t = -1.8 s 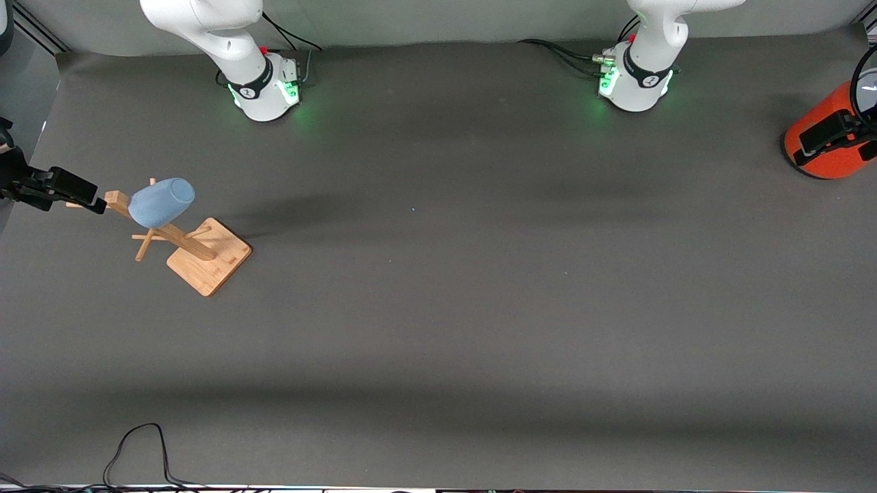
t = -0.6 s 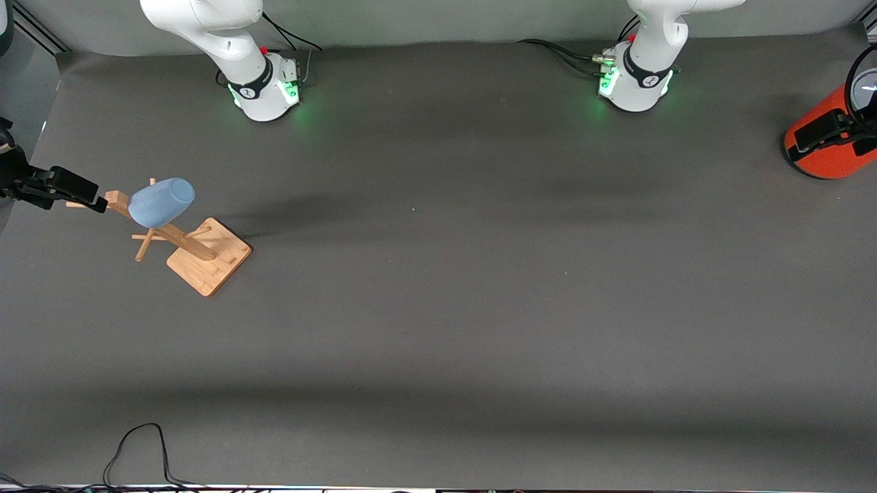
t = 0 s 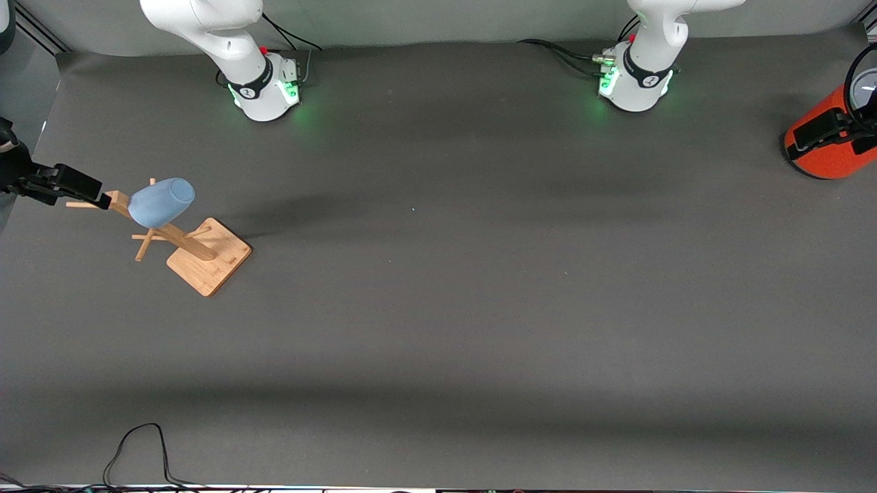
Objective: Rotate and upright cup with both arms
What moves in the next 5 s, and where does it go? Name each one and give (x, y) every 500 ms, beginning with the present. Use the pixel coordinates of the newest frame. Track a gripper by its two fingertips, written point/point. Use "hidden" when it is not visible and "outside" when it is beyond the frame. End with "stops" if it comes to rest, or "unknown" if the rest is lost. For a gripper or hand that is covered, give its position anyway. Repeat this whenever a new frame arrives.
robot's right gripper: (59, 200)/(108, 204) (77, 182)/(125, 187) (87, 170)/(129, 183) (100, 161)/(119, 195) (120, 182)/(133, 218) (122, 183)/(131, 221) (129, 192)/(133, 233) (142, 199)/(147, 240) (145, 197)/(150, 238) (145, 181)/(151, 223) (158, 186)/(167, 226)

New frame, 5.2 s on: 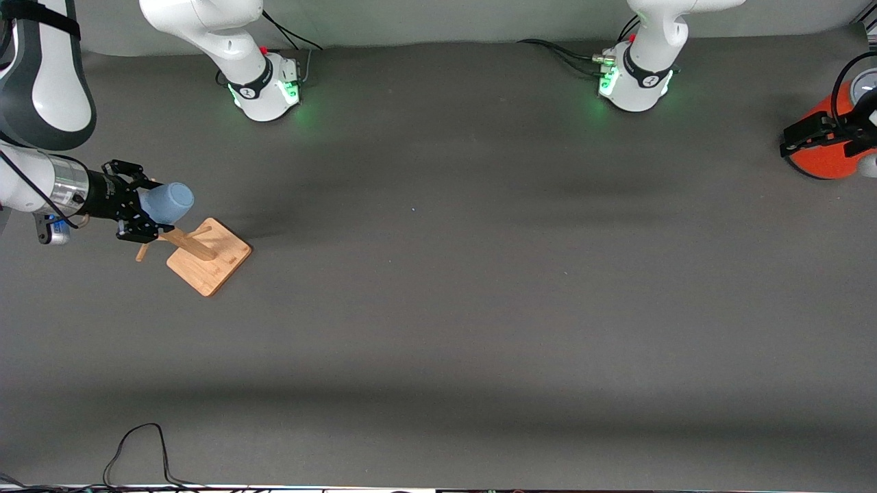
light blue cup: (162, 205) (163, 207) (166, 206) (172, 200) (179, 194) (202, 185) (274, 177) (364, 184) (427, 220) (454, 247) (462, 247)
robot's left gripper: (785, 152)/(845, 152) (785, 152)/(845, 152) (785, 152)/(845, 152) (785, 152)/(846, 152) (786, 152)/(846, 152) (796, 151)/(856, 149) (802, 150)/(862, 147) (798, 151)/(857, 148) (771, 165)/(828, 162) stops
robot's right gripper: (162, 189)/(170, 228) (165, 194)/(172, 227) (166, 194)/(175, 227) (172, 190)/(182, 223) (178, 181)/(191, 214) (196, 175)/(212, 207) (267, 168)/(290, 195) (362, 176)/(387, 198) (423, 213)/(437, 242) (456, 232)/(463, 259) (462, 229)/(467, 257)

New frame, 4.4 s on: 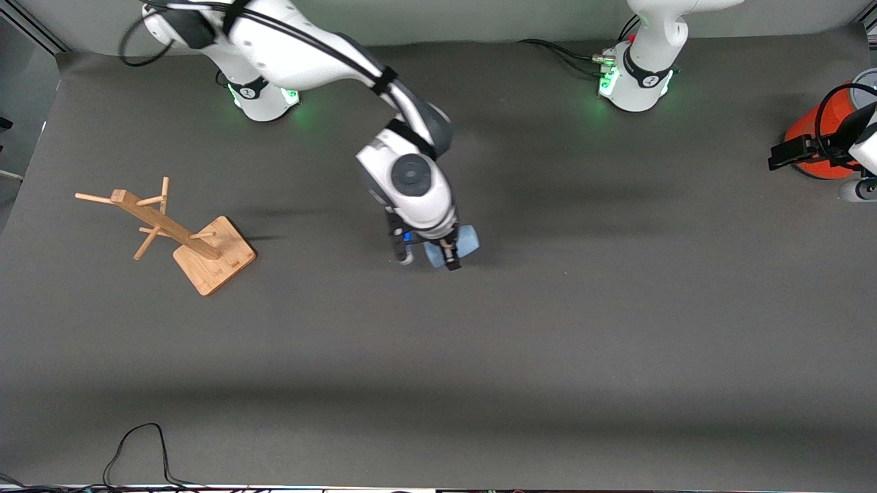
light blue cup: (452, 246) (460, 247) (467, 247) (475, 248) (478, 254) (478, 260) (479, 266) (480, 268) (482, 268) (481, 267) (475, 264)
robot's left gripper: (773, 165)/(830, 162) (774, 165)/(831, 162) (773, 166)/(828, 160) (749, 177)/(800, 169) (650, 208)/(696, 194) (568, 242)/(610, 223) (494, 247)/(529, 227) (476, 274)/(504, 247) (470, 288)/(495, 259) (469, 273)/(489, 250) (484, 257)/(490, 250)
robot's right gripper: (446, 233)/(453, 261) (461, 230)/(466, 258) (464, 229)/(470, 258) (465, 230)/(471, 264) (461, 208)/(466, 248) (346, 197)/(363, 242) (200, 194)/(237, 224) (80, 198)/(130, 208) (34, 200)/(84, 205) (42, 202)/(89, 206) (53, 218)/(101, 221)

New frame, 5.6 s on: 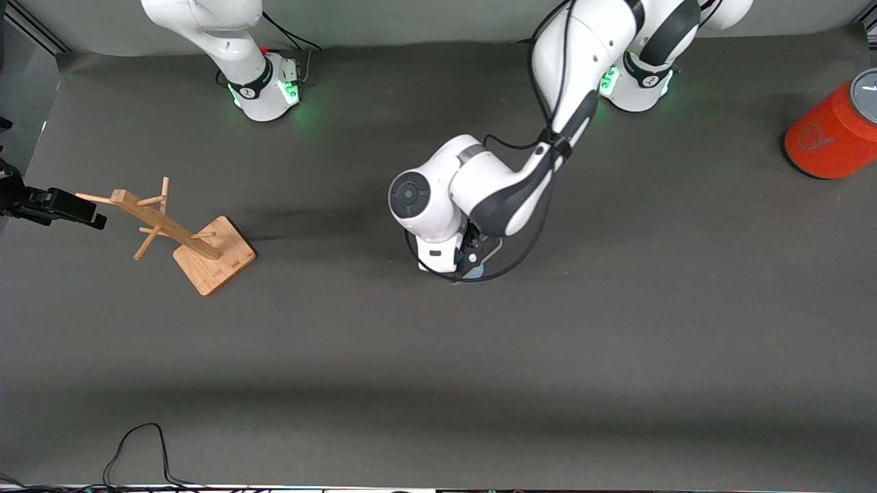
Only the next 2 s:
light blue cup: (469, 260) (462, 240) (466, 229) stops
robot's left gripper: (468, 247)/(469, 246) (458, 232)/(460, 231) (466, 220)/(471, 219) (453, 219)/(486, 213) (507, 230)/(550, 216)

